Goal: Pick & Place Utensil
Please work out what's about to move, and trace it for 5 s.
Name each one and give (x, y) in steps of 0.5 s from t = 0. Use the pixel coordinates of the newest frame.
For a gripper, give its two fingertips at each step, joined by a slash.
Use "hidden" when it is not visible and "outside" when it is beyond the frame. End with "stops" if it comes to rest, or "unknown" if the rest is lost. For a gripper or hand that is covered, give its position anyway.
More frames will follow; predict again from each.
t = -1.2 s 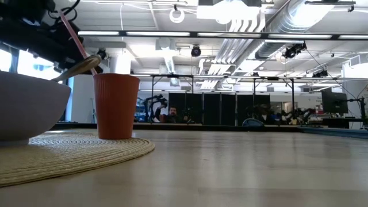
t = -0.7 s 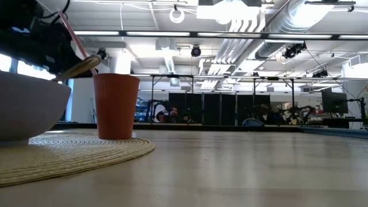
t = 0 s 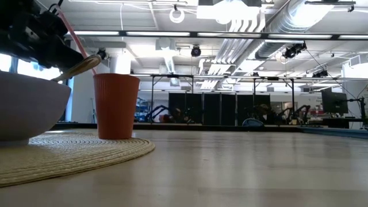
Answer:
robot's left gripper: (89, 64)/(89, 64) (95, 58)/(95, 58) (94, 65)/(94, 65) stops
robot's right gripper: outside outside outside outside outside (267, 9)/(266, 9) (273, 30)/(273, 30) (274, 31)/(274, 31) (279, 27)/(279, 28) (279, 41)/(279, 41) (279, 43)/(279, 43)

